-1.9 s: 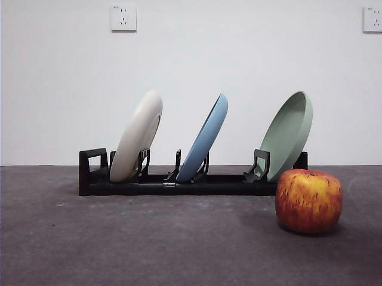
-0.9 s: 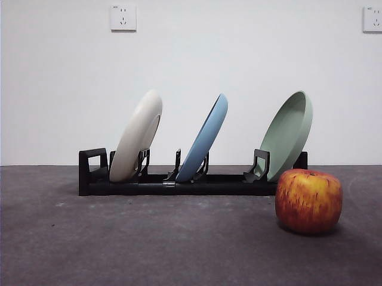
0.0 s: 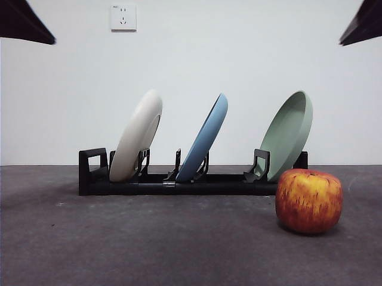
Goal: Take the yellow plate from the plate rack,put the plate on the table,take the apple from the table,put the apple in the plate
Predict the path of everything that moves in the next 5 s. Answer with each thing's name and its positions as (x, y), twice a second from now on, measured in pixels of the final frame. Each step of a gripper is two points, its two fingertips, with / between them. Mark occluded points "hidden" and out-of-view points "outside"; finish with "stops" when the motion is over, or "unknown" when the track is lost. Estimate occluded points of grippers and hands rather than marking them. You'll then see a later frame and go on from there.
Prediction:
pale cream plate: (137, 136) (137, 136) (137, 136) (137, 136) (138, 127) (133, 86) (114, 34) (120, 89) (150, 209) (152, 220) (152, 220)
left gripper: (56, 41)/(53, 44) (112, 43)/(92, 66) (148, 63)/(128, 80) (152, 85)/(137, 92) (157, 88)/(145, 88) (156, 45)/(145, 43) (152, 7)/(141, 4) outside (203, 218)/(186, 202) (242, 157)/(200, 148) outside
right gripper: (340, 42)/(342, 45) (313, 37)/(344, 62) (313, 37)/(345, 62) (313, 37)/(345, 62) (313, 37)/(345, 62) (313, 37)/(345, 62) (313, 37)/(345, 62) (313, 38)/(345, 63) (311, 37)/(345, 65) (294, 60)/(344, 92) (276, 175)/(331, 171)

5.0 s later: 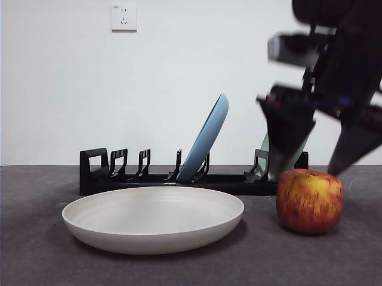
red and yellow apple: (309, 201) (312, 196) (205, 103) (167, 176) (165, 199) stops
right gripper: (275, 180)/(330, 175) (283, 206)/(339, 194) (174, 112)/(227, 122) (137, 195)/(193, 185) (127, 220)/(194, 205) (121, 130)/(185, 137) outside outside (362, 63)/(364, 69) stops

